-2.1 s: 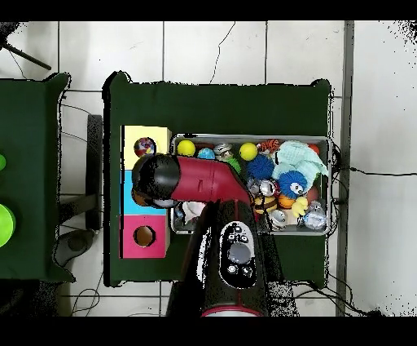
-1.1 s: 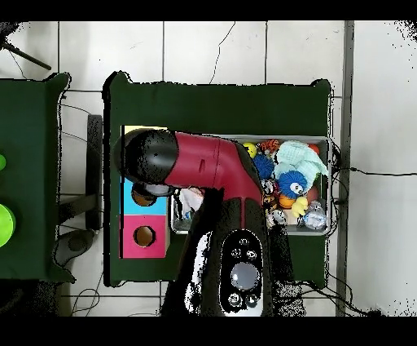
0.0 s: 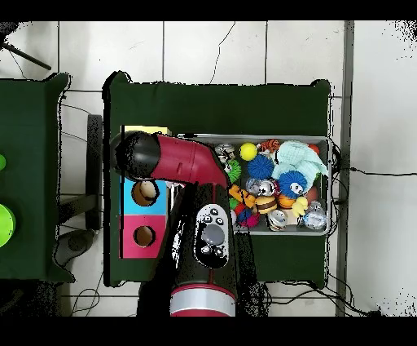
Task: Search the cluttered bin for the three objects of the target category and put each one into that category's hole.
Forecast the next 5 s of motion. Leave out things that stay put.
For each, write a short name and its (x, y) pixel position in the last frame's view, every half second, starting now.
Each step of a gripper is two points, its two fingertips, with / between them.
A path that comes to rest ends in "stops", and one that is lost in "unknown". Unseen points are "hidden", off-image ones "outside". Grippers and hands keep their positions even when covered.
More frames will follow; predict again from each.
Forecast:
polka-dot cloth: (166, 174) (164, 179) (172, 174) (174, 169) (171, 169) (173, 186) (188, 194) (195, 202) (195, 205) (190, 193) (178, 176)
gripper: (155, 151)/(155, 151) (147, 161)/(147, 161) (163, 146)/(163, 146) (171, 136)/(171, 136) (157, 142)/(157, 142) (158, 169)/(158, 169) (180, 166)/(180, 166) (184, 171)/(184, 171) (182, 170)/(182, 170) (176, 161)/(176, 161) (163, 141)/(163, 141)

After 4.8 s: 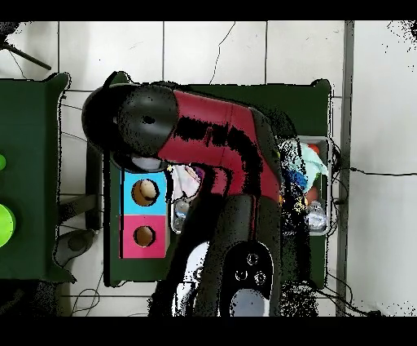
polka-dot cloth: (183, 179) (169, 171) (154, 161) hidden hidden hidden (158, 139) (155, 140) stops
gripper: (169, 147)/(169, 147) (154, 139)/(154, 139) (141, 130)/(141, 130) (151, 117)/(151, 117) (175, 110)/(175, 110) (179, 121)/(179, 121) (152, 135)/(152, 135) (143, 141)/(143, 141) (152, 140)/(152, 140) (151, 140)/(151, 140) (141, 146)/(141, 146)

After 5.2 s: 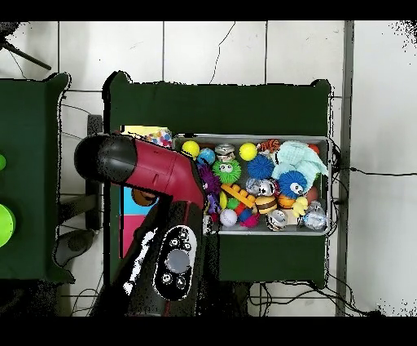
gripper: (138, 149)/(138, 149) (144, 149)/(144, 149) (166, 134)/(166, 134) (168, 133)/(168, 133) (159, 134)/(159, 134) (149, 140)/(149, 140) (152, 150)/(152, 150) (152, 146)/(152, 146) (152, 139)/(152, 139) stops

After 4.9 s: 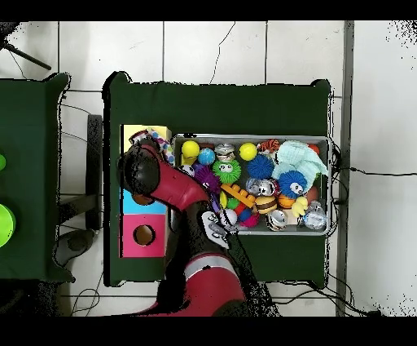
polka-dot cloth: (157, 148) (157, 150) (156, 152) (156, 155) (158, 157) (158, 157) (158, 157) (154, 158) stops
gripper: (150, 138)/(150, 138) (151, 138)/(151, 138) (151, 141)/(151, 142) (147, 149)/(149, 152) (146, 150)/(150, 154) (146, 149)/(150, 154) (147, 149)/(152, 155) (154, 168)/(161, 177) (161, 176)/(170, 186) (157, 175)/(166, 186) (146, 166)/(155, 177)

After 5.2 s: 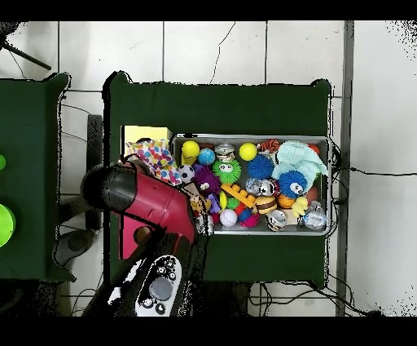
polka-dot cloth: (153, 159) (153, 159) (156, 161) (156, 161) (152, 156) (146, 148) (147, 142) (148, 140) (148, 140) (149, 142) (150, 144)
gripper: (145, 162)/(153, 173) (147, 157)/(155, 168) (153, 167)/(153, 167) (153, 167)/(153, 167) (148, 162)/(148, 162) (139, 147)/(139, 147) (143, 142)/(143, 142) (144, 141)/(144, 141) (146, 141)/(146, 141) (155, 144)/(155, 144) (159, 144)/(159, 144)

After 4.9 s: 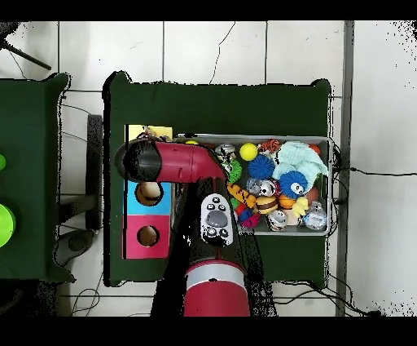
gripper: (159, 145)/(159, 145) (157, 144)/(157, 144) (153, 142)/(153, 142) (150, 139)/(150, 139) (151, 138)/(151, 138) (152, 138)/(154, 139) (153, 142)/(156, 144) (152, 156)/(156, 160) (166, 153)/(178, 164) (164, 150)/(176, 160) (155, 138)/(162, 143)

